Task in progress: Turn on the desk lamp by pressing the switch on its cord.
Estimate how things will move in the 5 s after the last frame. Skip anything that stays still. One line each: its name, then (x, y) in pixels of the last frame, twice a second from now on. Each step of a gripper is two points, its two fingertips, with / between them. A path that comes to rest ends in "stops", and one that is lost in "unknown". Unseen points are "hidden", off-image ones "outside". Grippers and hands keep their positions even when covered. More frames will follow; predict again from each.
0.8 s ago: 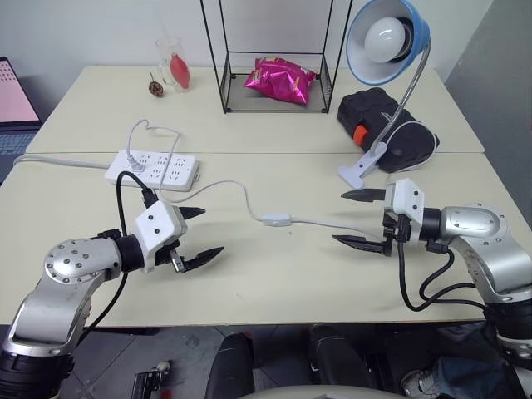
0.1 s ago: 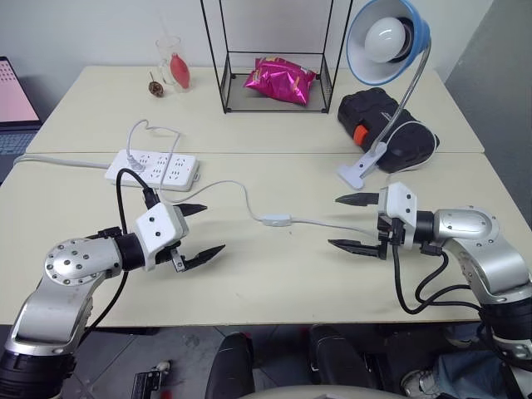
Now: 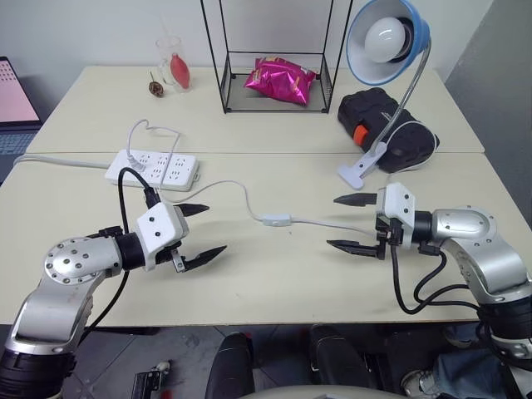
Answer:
white inline cord switch: (277, 220) (277, 220) (277, 220) (277, 220) (277, 219) (271, 221) (265, 226) (266, 224) (266, 225) (266, 226) (265, 229)
left gripper: (209, 207)/(227, 246) (219, 214)/(233, 254) (221, 216)/(234, 256) (222, 217)/(234, 257) (224, 218)/(236, 257) (234, 196)/(249, 236) (259, 202)/(271, 242) (267, 210)/(273, 234) (268, 213)/(273, 235) (269, 215)/(273, 236) (265, 214)/(270, 240)
right gripper: (333, 200)/(326, 241) (320, 199)/(315, 237) (299, 202)/(295, 236) (284, 204)/(282, 234) (283, 214)/(283, 224) (278, 217)/(278, 226) (274, 220)/(274, 231) stops

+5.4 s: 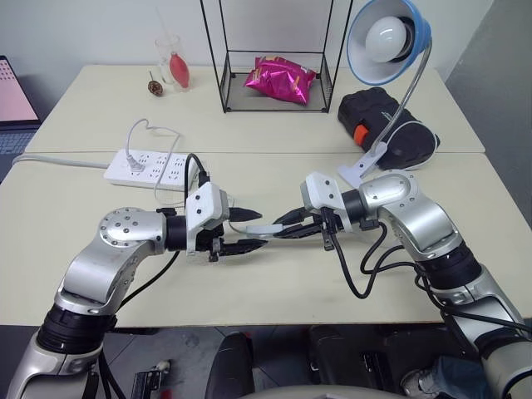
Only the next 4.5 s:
white inline cord switch: (264, 230) (267, 231) (267, 229) (265, 229) (260, 232) (261, 232) (263, 231) (265, 230) (266, 227) (269, 221)
left gripper: (263, 216)/(269, 242) (267, 227)/(271, 239) (268, 225)/(271, 238) (263, 221)/(268, 239) (256, 218)/(263, 245) (256, 220)/(264, 245) (257, 224)/(263, 241) (258, 223)/(264, 240) (249, 220)/(256, 246) (228, 229)/(238, 262)
right gripper: (272, 224)/(273, 235) (274, 224)/(275, 236) (275, 223)/(276, 234) (272, 222)/(273, 234) (268, 225)/(269, 238) (269, 226)/(270, 239) (271, 225)/(272, 238) (273, 223)/(274, 236) (274, 220)/(274, 233) (276, 215)/(276, 224)

